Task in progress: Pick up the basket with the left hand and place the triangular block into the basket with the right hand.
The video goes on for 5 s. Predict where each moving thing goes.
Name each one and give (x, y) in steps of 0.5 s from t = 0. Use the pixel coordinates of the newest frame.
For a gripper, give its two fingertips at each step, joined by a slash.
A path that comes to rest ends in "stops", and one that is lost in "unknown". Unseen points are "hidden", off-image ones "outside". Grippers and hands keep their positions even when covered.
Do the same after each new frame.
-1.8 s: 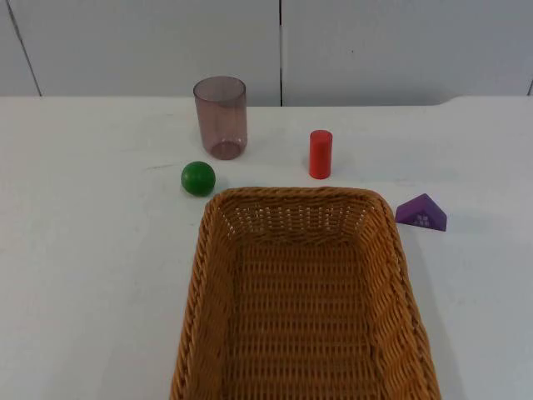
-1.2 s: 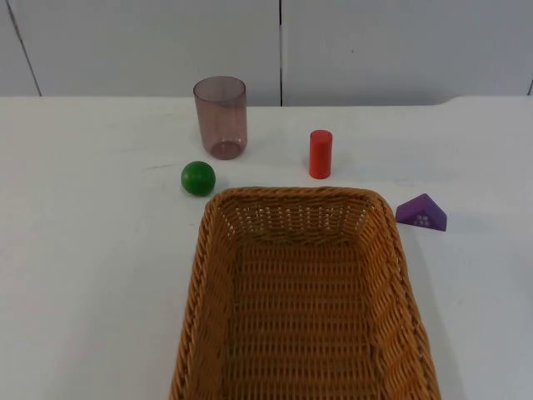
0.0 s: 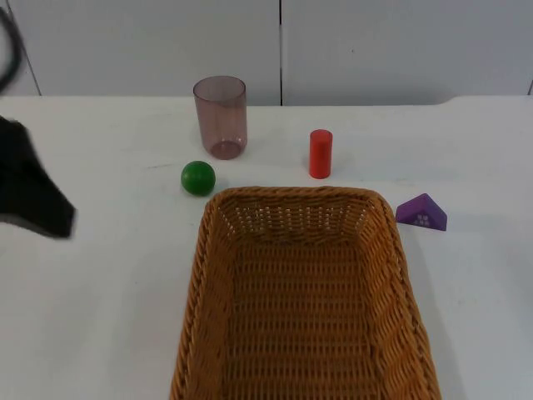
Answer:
brown wicker basket: (301, 303) (301, 303) (301, 303) (305, 304) (275, 284) (188, 257) (158, 275) (164, 285) (161, 284) stops
robot's left gripper: outside/(73, 238) (145, 323)/(223, 326) (197, 321)/(270, 321) (223, 340)/(244, 339) (194, 287)/(206, 285) (99, 234)/(109, 231) (65, 275)/(75, 272) (68, 294)/(78, 291) (67, 291)/(77, 288) (66, 287)/(76, 284) (66, 287)/(76, 284)
robot's right gripper: outside outside outside outside outside outside outside outside (511, 160)/outside (467, 226)/(490, 181) (440, 235)/(453, 186)

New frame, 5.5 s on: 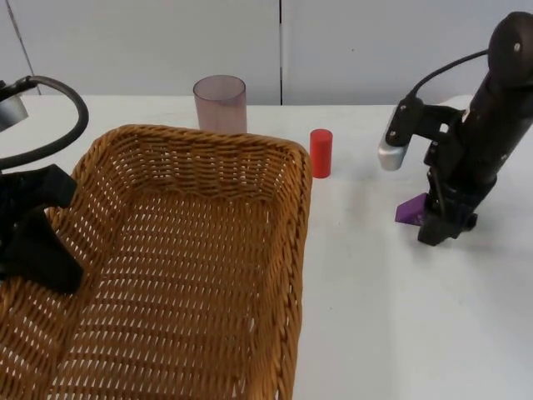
brown wicker basket: (158, 282) (158, 282) (158, 282) (158, 282) (158, 282) (157, 281) (155, 278) (155, 278) (209, 290) (263, 301) (269, 302)
purple triangular block: (422, 213) (431, 136) (403, 93) (346, 124) (275, 199) (232, 242) (231, 239) (231, 239) (268, 260) (305, 281) (307, 278)
robot's left gripper: (66, 287)/(76, 284) (66, 287)/(76, 283) (66, 287)/(76, 283) (66, 287)/(76, 283) (66, 287)/(76, 283) (65, 285)/(75, 282) (65, 283)/(75, 280) (64, 283)/(75, 279) (80, 279)/(90, 275) (177, 326)/(187, 323) (155, 342)/(222, 316)
robot's right gripper: (427, 238)/(435, 208) (436, 160)/(447, 146) (415, 96)/(434, 82) (310, 115)/(330, 96) (241, 210)/(260, 193) (215, 179)/(261, 141) outside outside outside outside outside

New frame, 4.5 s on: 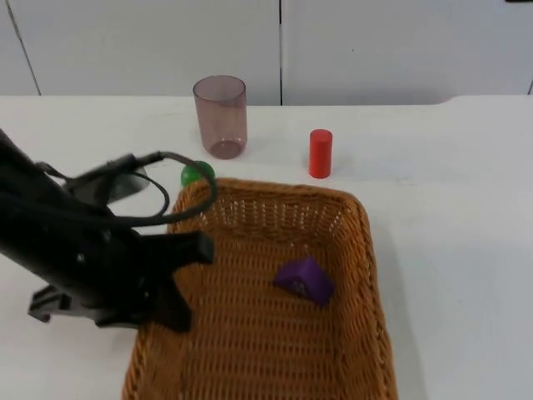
robot's left gripper: (177, 326)/(187, 323) (155, 342)/(222, 316) (62, 205)/(141, 187) outside/(28, 16) outside outside stops

